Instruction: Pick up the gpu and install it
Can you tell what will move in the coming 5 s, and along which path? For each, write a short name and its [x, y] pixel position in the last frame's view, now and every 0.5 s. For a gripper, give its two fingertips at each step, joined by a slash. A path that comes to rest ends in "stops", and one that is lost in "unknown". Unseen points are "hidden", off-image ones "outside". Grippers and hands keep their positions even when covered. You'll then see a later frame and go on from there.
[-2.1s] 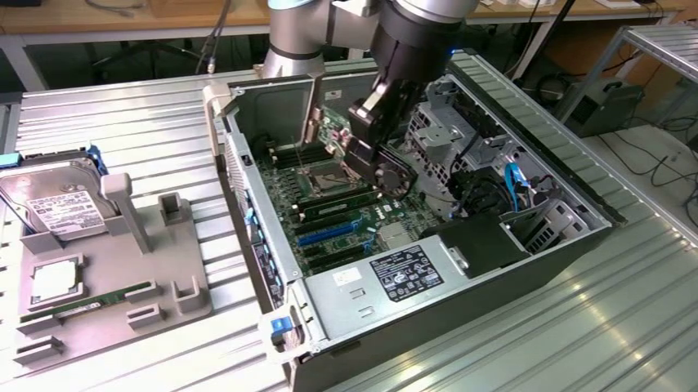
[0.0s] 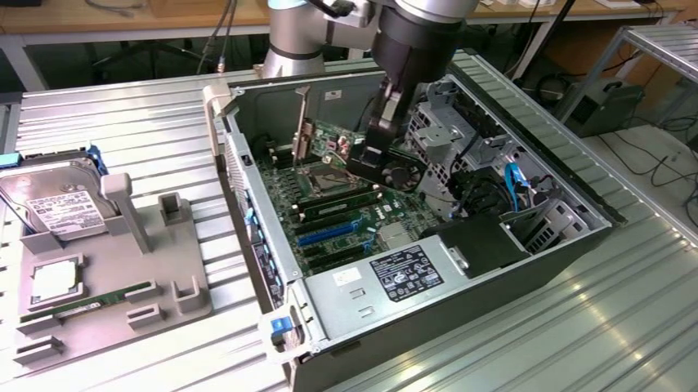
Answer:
graphics card with black cooler: [360, 157] [360, 158] [361, 159] [361, 160] [360, 161] [358, 163] [356, 163] [353, 167] [350, 172] [347, 178] [345, 184]
gripper: [376, 153]/[373, 162] [377, 153]/[375, 162] [377, 154]/[376, 163] [376, 155]/[377, 164] [375, 155]/[378, 164] [374, 154]/[378, 164] [372, 153]/[376, 163] [368, 157]/[373, 167] [362, 163]/[367, 173] [359, 170]/[364, 180] [356, 176]/[361, 185]

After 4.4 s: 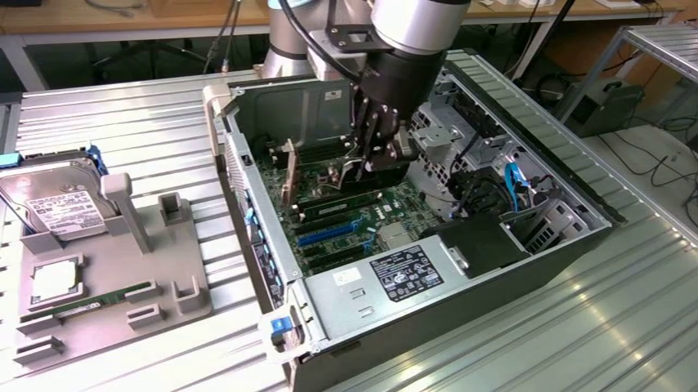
graphics card with black cooler: [348, 176] [345, 182] [342, 188] [339, 195] [336, 199] [333, 205] [330, 210] [330, 212] stops
gripper: [360, 169]/[365, 179] [357, 174]/[362, 184] [353, 180]/[358, 190] [350, 188]/[355, 198] [347, 193]/[352, 202] [345, 198]/[350, 208] [342, 202]/[347, 212] [341, 206]/[346, 215] [339, 209]/[343, 218] stops

